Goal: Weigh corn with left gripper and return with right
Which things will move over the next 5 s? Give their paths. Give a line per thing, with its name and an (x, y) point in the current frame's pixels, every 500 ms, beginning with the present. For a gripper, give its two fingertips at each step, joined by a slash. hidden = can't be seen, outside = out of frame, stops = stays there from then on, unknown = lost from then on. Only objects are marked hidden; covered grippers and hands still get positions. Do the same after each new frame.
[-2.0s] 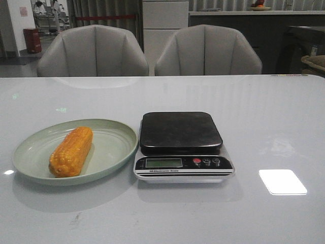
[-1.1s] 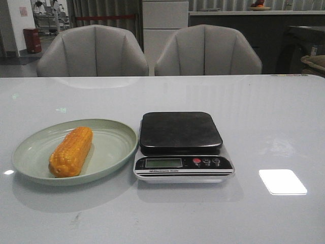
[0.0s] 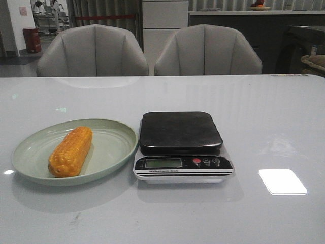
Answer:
orange corn cob: (72, 151) (72, 151) (71, 152) (71, 151) (108, 108) (168, 113) (181, 126) stops
robot's left gripper: outside outside (43, 119)/(77, 120) (61, 162)/(93, 162) (110, 122)/(127, 122) (180, 123)/(199, 122) (176, 131)/(210, 128) (123, 89)/(157, 86) (5, 77)/(42, 78) outside outside

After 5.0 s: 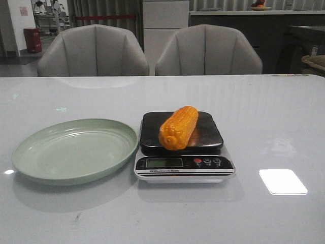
orange corn cob: (179, 128) (179, 128) (179, 128) (179, 128) (179, 128) (177, 128) (175, 126) (158, 114) (133, 113) (91, 139) (68, 153)
robot's right gripper: outside outside outside (253, 73)/(292, 82) (176, 89)/(206, 98) (171, 122)/(201, 125) (158, 145)/(191, 150) (149, 136)/(176, 141) (102, 119)/(131, 125) (46, 152)/(80, 158) (65, 125)/(106, 131)

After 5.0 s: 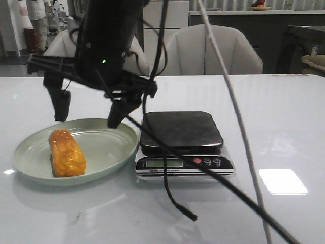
robot's right gripper: (62, 129)/(102, 136) (149, 75)/(186, 74) (263, 64)/(301, 66) outside outside outside stops

